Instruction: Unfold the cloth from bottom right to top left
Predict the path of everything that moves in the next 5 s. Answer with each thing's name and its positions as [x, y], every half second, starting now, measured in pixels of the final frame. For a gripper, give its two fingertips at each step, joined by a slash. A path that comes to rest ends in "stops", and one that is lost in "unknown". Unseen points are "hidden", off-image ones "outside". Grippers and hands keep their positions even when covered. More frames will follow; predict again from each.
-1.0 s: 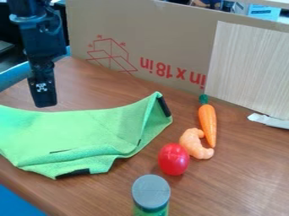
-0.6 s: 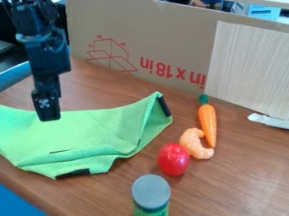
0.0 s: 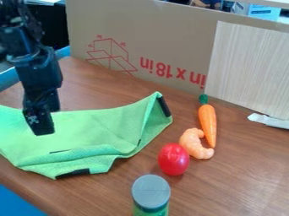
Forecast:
green cloth: [80, 136] [80, 136] [80, 136] [80, 136] [80, 137] [79, 137] [80, 133] [83, 127] [84, 123] [84, 120] [83, 118]
black robot gripper: [45, 133]/[52, 110] [49, 144]/[58, 121] [58, 156]/[67, 133] [66, 163]/[74, 141] [67, 160]/[74, 145] [67, 156]/[70, 146] [70, 131]/[72, 124] [73, 101]/[75, 96] [78, 79]/[79, 75] [82, 69]/[83, 65] [87, 64]/[88, 60]

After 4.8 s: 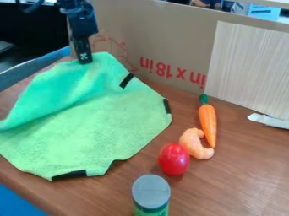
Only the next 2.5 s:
black robot gripper: [85, 63]/[86, 60] [89, 65]/[90, 62] [93, 64]/[94, 60] [86, 63]/[88, 58] [81, 65]/[83, 57] [79, 69]/[80, 59]

